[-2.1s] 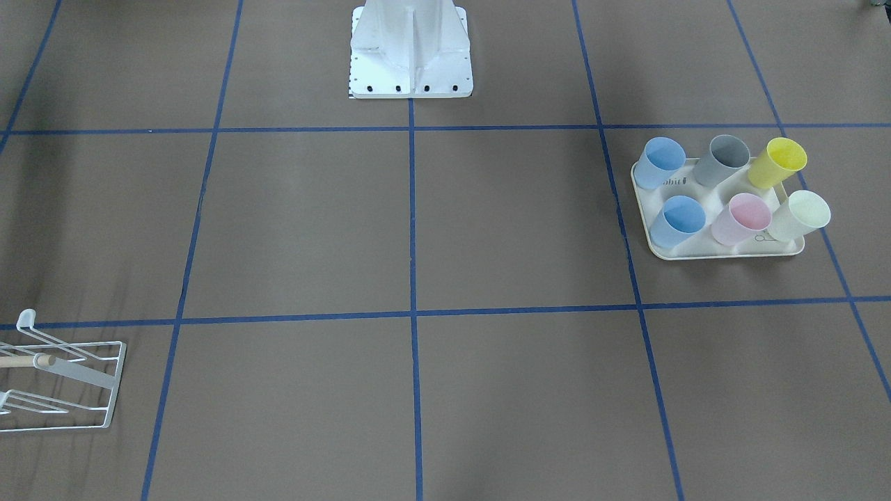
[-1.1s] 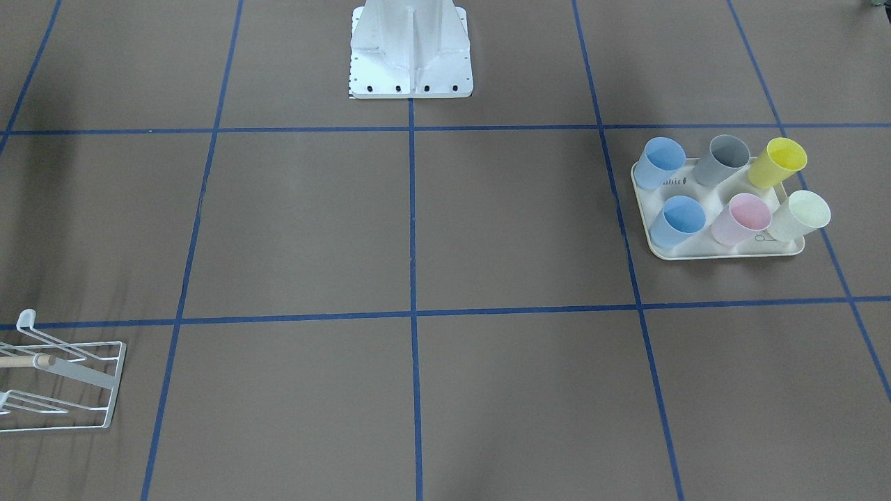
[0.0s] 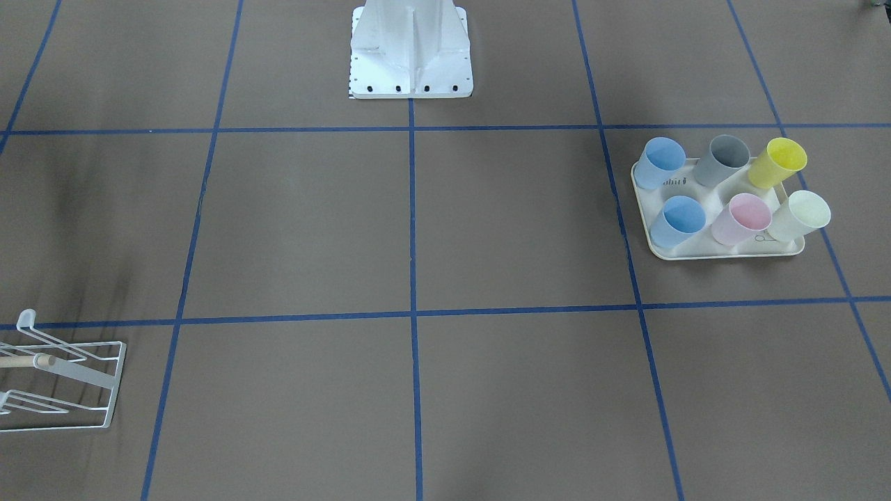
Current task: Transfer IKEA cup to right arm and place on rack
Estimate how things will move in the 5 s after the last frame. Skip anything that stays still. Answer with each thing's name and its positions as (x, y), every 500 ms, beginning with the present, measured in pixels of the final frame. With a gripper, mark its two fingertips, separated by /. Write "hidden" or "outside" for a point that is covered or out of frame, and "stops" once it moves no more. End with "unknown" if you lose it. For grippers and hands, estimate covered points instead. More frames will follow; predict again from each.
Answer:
pale white cup: (799, 216) (799, 216) (799, 216) (799, 215) (798, 214) (815, 223) (837, 233) (859, 243) (759, 217) (659, 190) (572, 166)
robot's left gripper: outside outside/(865, 202) (868, 214)/(822, 207) (842, 216)/(810, 210) (825, 215)/(817, 214) (821, 214)/(821, 214) (870, 223)/(870, 223) outside (859, 220)/(858, 220) (716, 187)/(715, 187) (609, 150)/(609, 151)
robot's right gripper: outside (6, 209)/outside (11, 208)/outside (12, 208)/outside (12, 208)/outside (13, 208)/outside (13, 217)/outside (74, 262)/outside (126, 263)/(55, 312) (261, 234)/(212, 286) (359, 204)/(327, 250)

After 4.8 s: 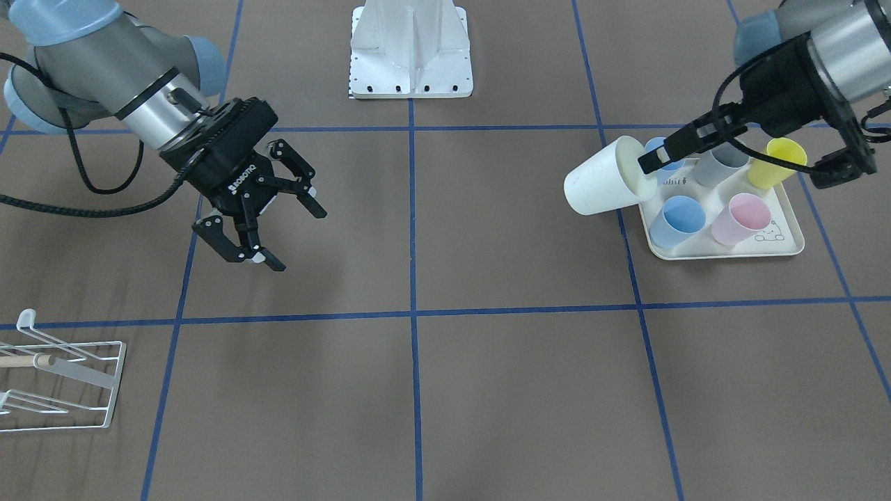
pale white cup: (607, 177) (535, 154) (480, 139) (461, 142) (448, 144) (446, 143) (444, 142) (442, 141) stops
robot's left gripper: (646, 168)/(646, 168) (579, 136)/(578, 136) (493, 132)/(492, 132) (480, 134)/(479, 134) (479, 135)/(478, 135) (477, 134)/(476, 134) (472, 131)/(471, 131) (468, 130)/(467, 131) (466, 130)/(465, 130) stops
robot's right gripper: (316, 218)/(275, 269) (388, 188)/(357, 233) (432, 166)/(402, 208) (443, 150)/(415, 190) (446, 142)/(417, 182) (444, 145)/(417, 181) (445, 147)/(420, 180) (445, 147)/(421, 179) (444, 149)/(420, 181) (440, 161)/(419, 185) (437, 162)/(416, 187)

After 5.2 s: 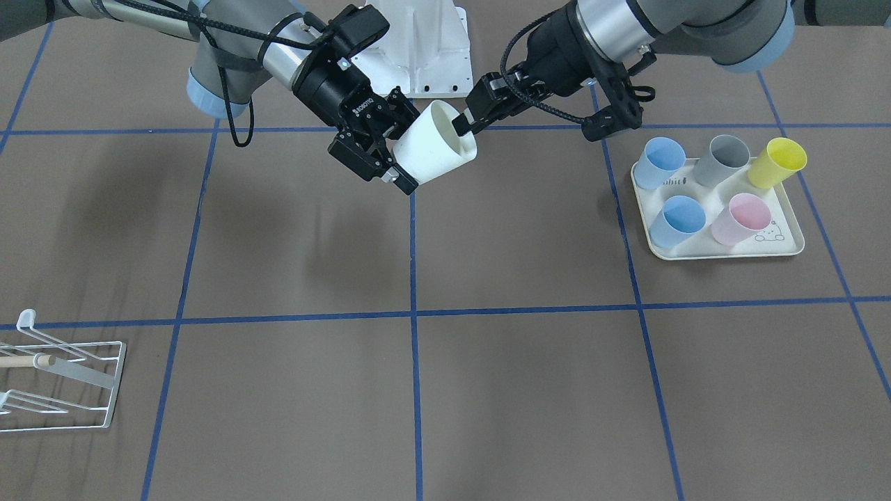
pale white cup: (434, 143) (402, 178) (325, 213) (220, 248) (113, 252) (6, 253) hidden hidden hidden hidden (0, 310)
robot's left gripper: (470, 127)/(455, 129) (499, 126)/(459, 129) (574, 170)/(536, 169) (684, 206)/(645, 201) (748, 213)/(708, 205) stops
robot's right gripper: (434, 164)/(414, 189) (409, 186)/(386, 211) (346, 225)/(316, 248) (223, 249)/(185, 270) (32, 264)/outside outside outside outside outside outside outside

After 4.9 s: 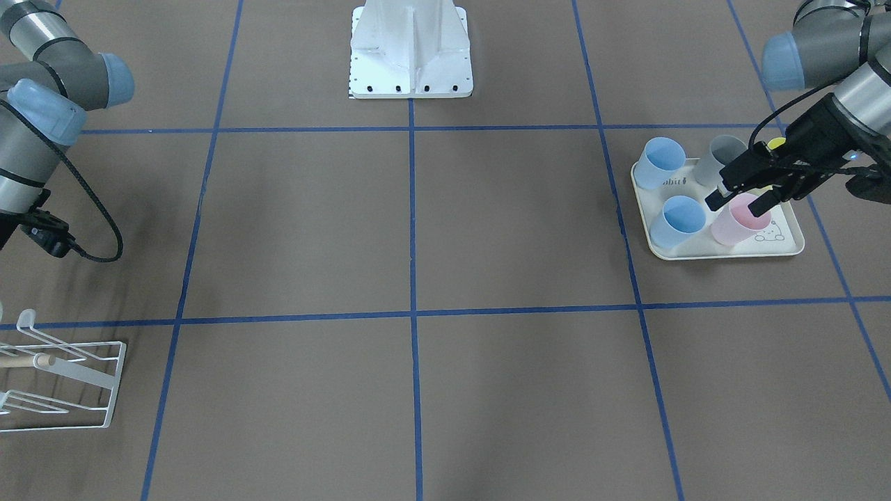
pale white cup: (0, 310) (1, 311) (2, 312) (5, 325) (8, 337) stops
robot's left gripper: (749, 214)/(709, 207) (749, 214)/(709, 207) (749, 214)/(709, 208) (749, 214)/(709, 208) (750, 215)/(710, 208) (784, 220)/(740, 211) (847, 223)/(794, 215) (856, 215)/(804, 208) (811, 227)/(763, 223) (789, 223)/(744, 220) (770, 222)/(750, 220)
robot's right gripper: outside outside outside outside outside outside (92, 273)/(39, 300) (163, 244)/(98, 273) (180, 231)/(117, 261) (188, 226)/(127, 257) (190, 226)/(129, 257)

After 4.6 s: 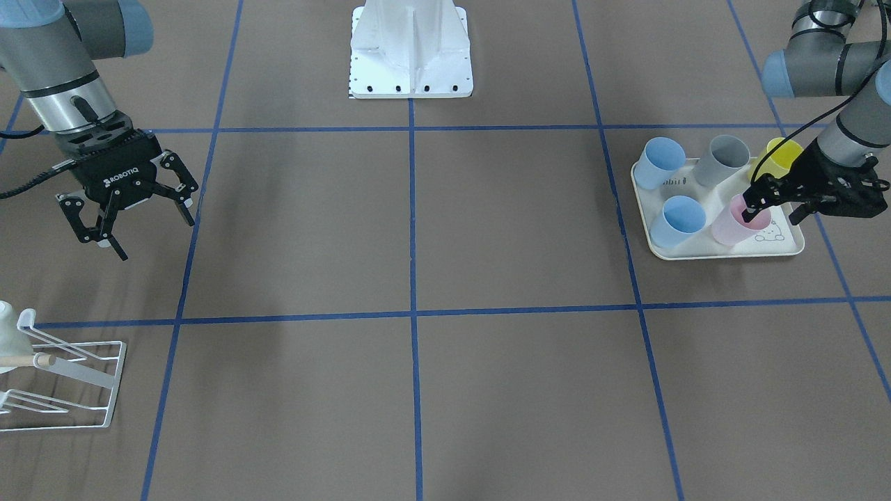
pink cup: (742, 218) (751, 219) (760, 220) (750, 213) (721, 199) (683, 181) (619, 154) (554, 126) (494, 113) (453, 108) (452, 109)
robot's left gripper: (788, 223)/(744, 220) (764, 220)/(754, 220) (761, 215)/(760, 215) (806, 221)/(805, 221) (773, 207)/(772, 207) (704, 173)/(704, 173) (630, 141)/(629, 141) (565, 120)/(564, 120) (506, 111)/(505, 110) (480, 108)/(479, 108) (476, 108)/(475, 108)
robot's right gripper: (189, 225)/(128, 257) (190, 226)/(129, 257) (194, 226)/(133, 257) (227, 227)/(167, 263) (283, 212)/(227, 252) (337, 189)/(291, 235) (395, 153)/(357, 196) (434, 133)/(402, 171) (451, 120)/(421, 156) (454, 117)/(425, 152) (454, 120)/(428, 151)

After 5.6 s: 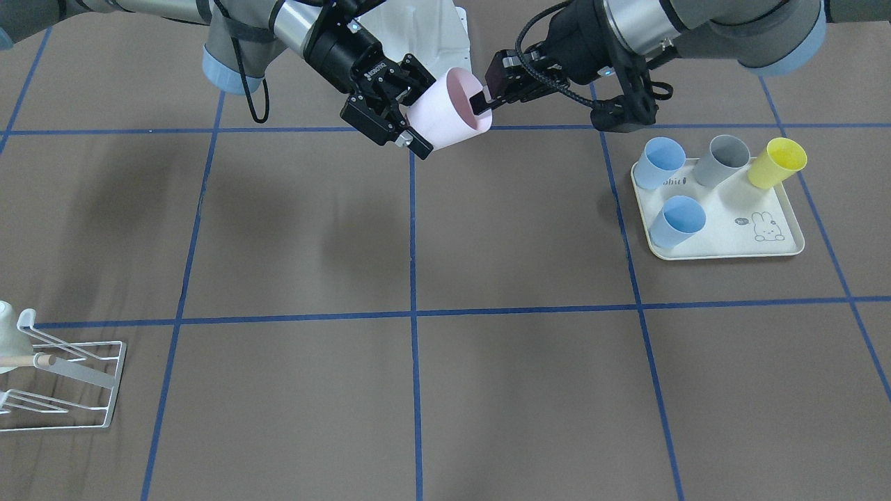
pink cup: (450, 110) (404, 147) (359, 185) (314, 222) hidden hidden hidden hidden hidden hidden hidden
robot's left gripper: (475, 108)/(472, 107) (489, 107)/(456, 101) (534, 126)/(492, 119) (586, 152)/(547, 144) (601, 159)/(564, 151) (621, 173)/(582, 161) (625, 176)/(587, 165) stops
robot's right gripper: (451, 130)/(429, 153) (449, 132)/(427, 155) (413, 173)/(387, 196) (323, 224)/(289, 243) (168, 273)/(133, 294) outside outside outside outside outside outside

